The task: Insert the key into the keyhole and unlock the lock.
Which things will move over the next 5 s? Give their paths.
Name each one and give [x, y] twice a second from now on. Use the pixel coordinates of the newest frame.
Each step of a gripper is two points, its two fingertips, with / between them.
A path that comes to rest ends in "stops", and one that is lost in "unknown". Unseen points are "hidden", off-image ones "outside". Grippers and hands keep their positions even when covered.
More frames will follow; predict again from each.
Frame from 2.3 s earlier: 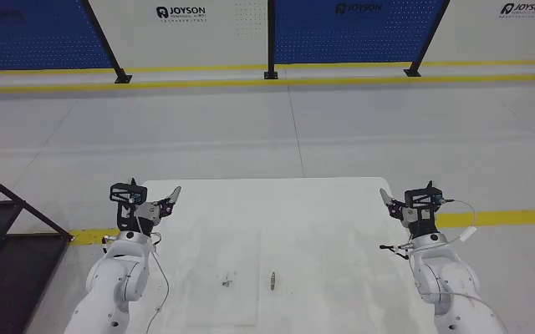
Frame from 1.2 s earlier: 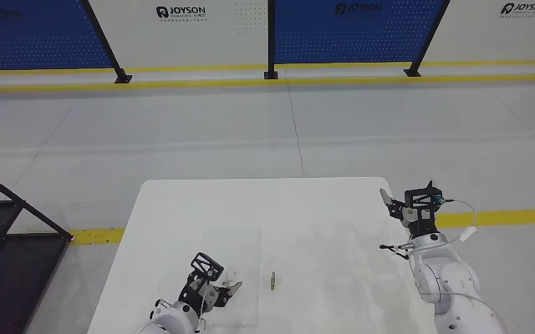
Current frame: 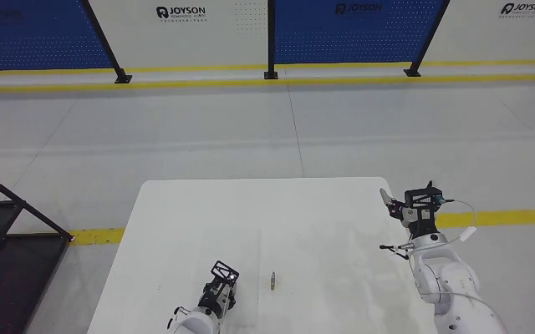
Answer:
silver key: [227, 281] hidden hidden hidden [219, 262] [202, 265] stops
brass padlock: [273, 281] [273, 281] [273, 281] [273, 281] [273, 281] [273, 281] [273, 281] [273, 281] [273, 279] [273, 274] [273, 270]
robot's left gripper: [221, 275]/[238, 286] [223, 276]/[234, 283] [225, 277]/[231, 280] [228, 278]/[228, 278] [221, 259]/[222, 259] [199, 263]/[200, 264] stops
robot's right gripper: [379, 191]/[432, 185] [379, 191]/[432, 185] [379, 191]/[432, 185] [379, 191]/[432, 185] [379, 191]/[432, 185] [350, 217]/[398, 198] [281, 300]/[308, 256] [259, 303]/[290, 264] [259, 291]/[280, 267] [265, 285]/[278, 271] [271, 278]/[272, 277]

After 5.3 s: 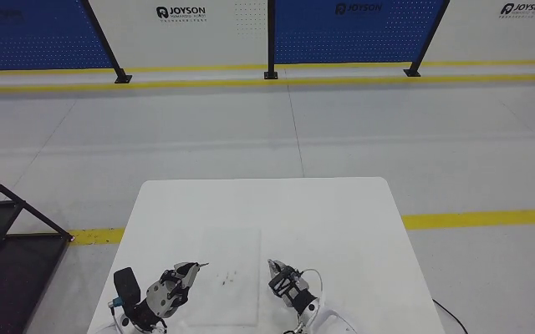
silver key: [201, 266] [211, 261] [218, 258] [222, 253] [239, 254] [257, 254] [267, 253] [269, 254] [270, 253] stops
brass padlock: [273, 267] [285, 250] [285, 249] [283, 245] [285, 246] stops
robot's left gripper: [198, 263]/[199, 264] [204, 256]/[204, 257] [212, 257]/[212, 258] [214, 251]/[214, 251] [240, 253]/[240, 253] [253, 253]/[253, 253] [257, 249]/[257, 250] [261, 250]/[261, 251] [262, 250]/[262, 250] [263, 250]/[263, 250] [253, 239]/[258, 272]
robot's right gripper: [271, 265]/[272, 264] [282, 249]/[283, 248] [282, 251]/[283, 250] [279, 247]/[279, 246] [285, 246]/[285, 245] [285, 246]/[285, 245] [285, 246]/[285, 245] [285, 246]/[285, 245] [280, 246]/[280, 246] [277, 247]/[277, 247] [285, 244]/[285, 244]

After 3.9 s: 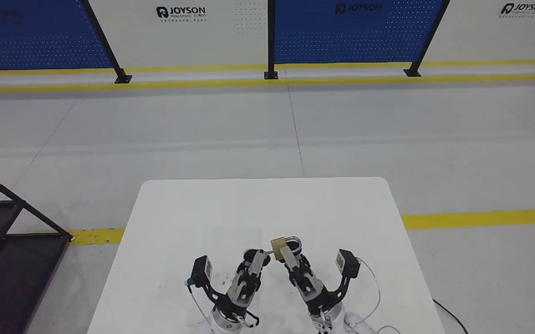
robot's left gripper: [262, 250]/[262, 251] [263, 250]/[263, 250] [254, 239]/[259, 267] [256, 244]/[258, 280] [264, 250]/[265, 265] [266, 254]/[266, 257] [267, 256]/[267, 256] [267, 258]/[267, 258] [268, 260]/[268, 261] stops

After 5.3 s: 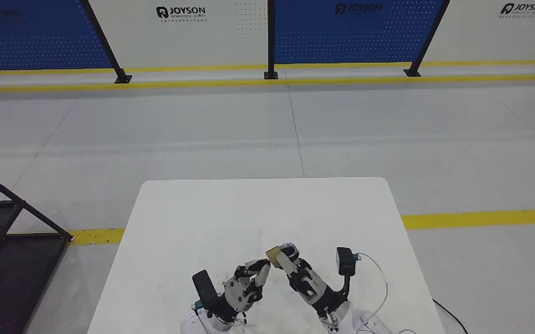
robot's left gripper: [267, 261]/[268, 262] [250, 251]/[257, 296] [261, 254]/[261, 284] [268, 266]/[268, 271] [267, 270]/[267, 270] [269, 270]/[269, 270] [269, 266]/[269, 267] [270, 265]/[270, 266] [270, 266]/[271, 267] [246, 249]/[272, 289] [222, 249]/[244, 296]

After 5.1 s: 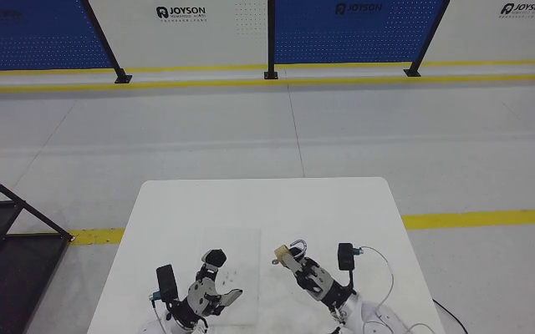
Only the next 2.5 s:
silver key: [278, 260] [274, 272] [273, 279] [275, 278] stops
brass padlock: [289, 253] [281, 263] [277, 270] [279, 270] stops
robot's left gripper: [219, 249]/[241, 295] [209, 247]/[232, 285] stops
robot's right gripper: [283, 254]/[284, 254] [271, 271]/[272, 271] [271, 277]/[272, 276] [274, 276]/[275, 275] [263, 287]/[289, 270] [272, 275]/[296, 254]

